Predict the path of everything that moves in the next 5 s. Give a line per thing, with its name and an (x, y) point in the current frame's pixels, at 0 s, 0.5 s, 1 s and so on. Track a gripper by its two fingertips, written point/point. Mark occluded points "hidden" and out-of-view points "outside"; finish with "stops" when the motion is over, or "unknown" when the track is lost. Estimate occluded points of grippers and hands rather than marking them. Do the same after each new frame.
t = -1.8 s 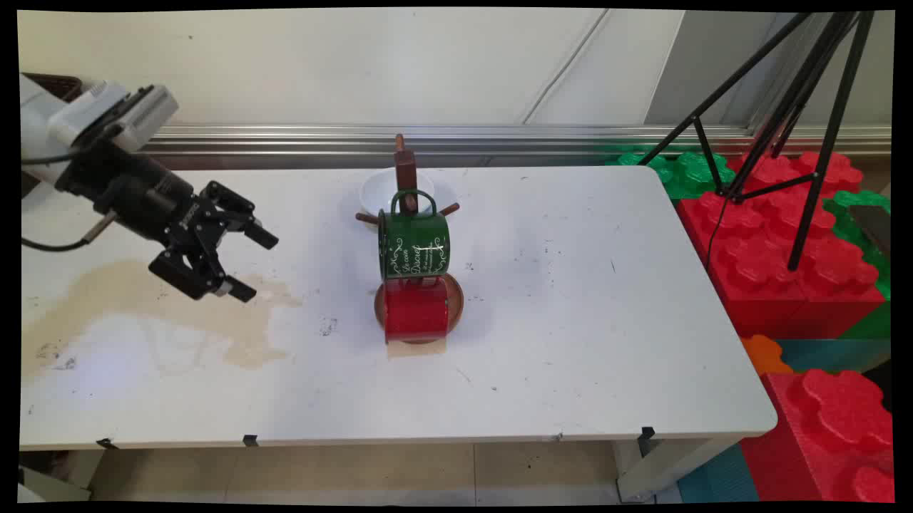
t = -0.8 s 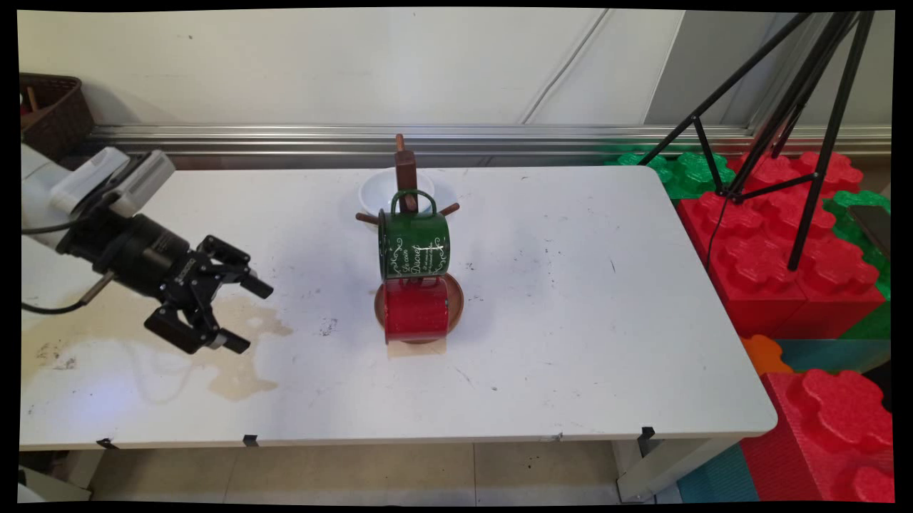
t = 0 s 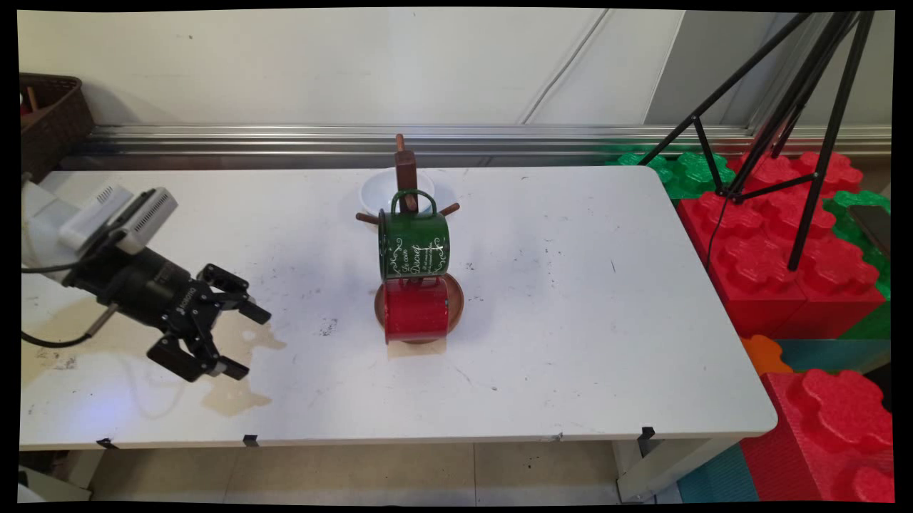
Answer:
black two-finger gripper: (267, 319)/(244, 373) (293, 322)/(276, 376) (313, 327)/(301, 380) (325, 331)/(316, 385) (334, 334)/(328, 389) (341, 330)/(340, 386) (351, 321)/(352, 376) (362, 313)/(365, 368) (371, 308)/(377, 363) (379, 305)/(386, 360) (384, 304)/(391, 358)

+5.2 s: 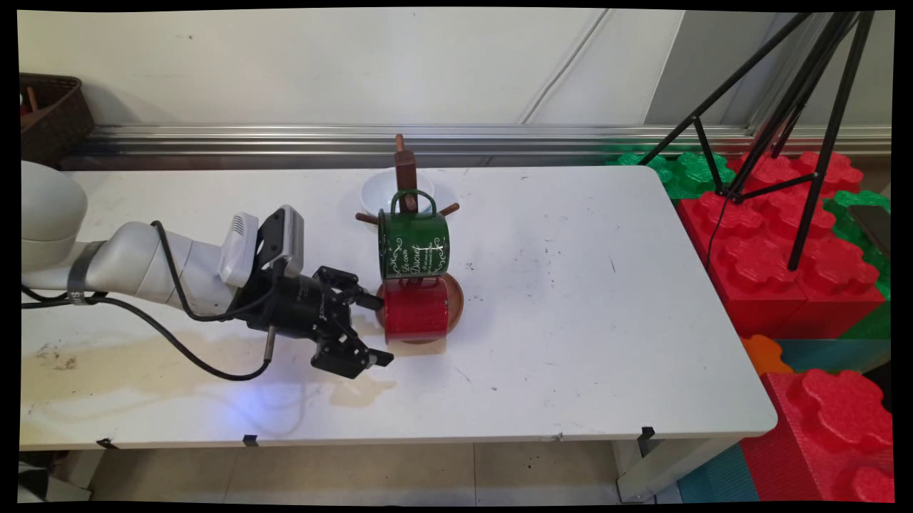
black two-finger gripper: (385, 304)/(392, 358) (387, 301)/(392, 356) (387, 301)/(394, 358) (390, 303)/(399, 360) (394, 302)/(407, 358) (398, 303)/(413, 359) (399, 302)/(415, 357) (398, 301)/(414, 356) (397, 301)/(412, 355) (394, 301)/(408, 355) (392, 302)/(403, 356)

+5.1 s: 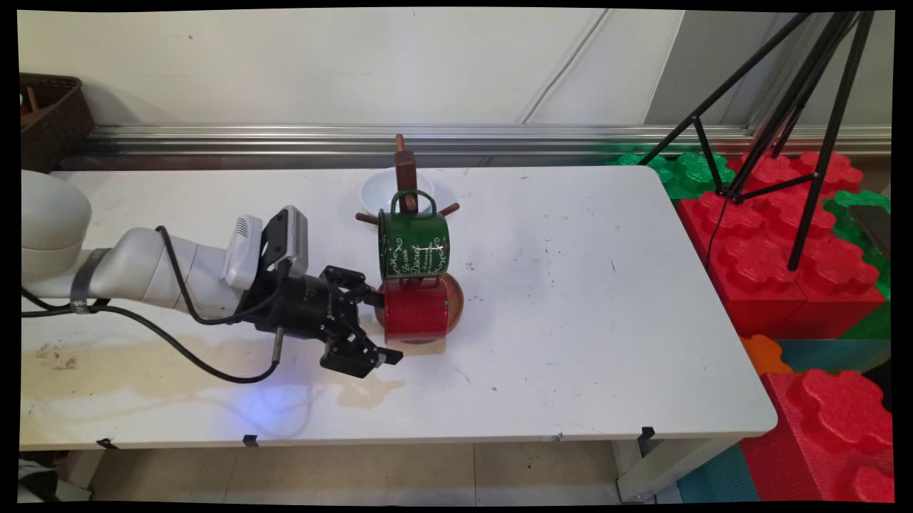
black two-finger gripper: (391, 302)/(402, 356) (390, 304)/(398, 359) (392, 308)/(402, 362) (394, 308)/(404, 362) (396, 309)/(407, 357) (404, 330)/(408, 339) (403, 330)/(406, 337) (400, 329)/(401, 336) (396, 328)/(396, 335) (390, 329)/(390, 337) (385, 331)/(384, 338)

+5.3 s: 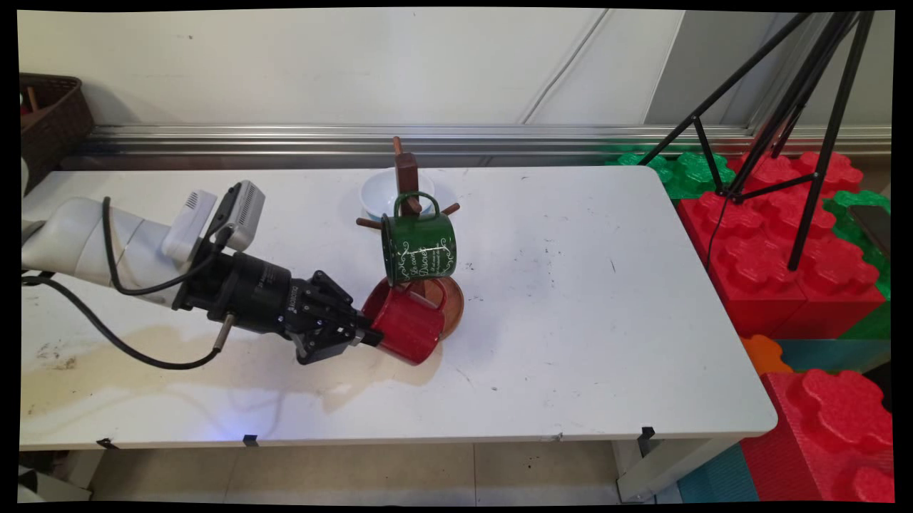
red mug: (405, 322) (399, 339) (389, 340) (372, 337) (348, 326) (323, 307) (297, 287) (280, 276) (269, 272) (257, 267) (258, 271)
black two-finger gripper: (381, 332)/(379, 339) (373, 339)/(370, 346) (361, 340)/(359, 347) (344, 337)/(342, 344) (320, 326)/(319, 333) (294, 308)/(293, 315) (267, 289)/(265, 296) (251, 278)/(249, 285) (242, 273)/(240, 280) stops

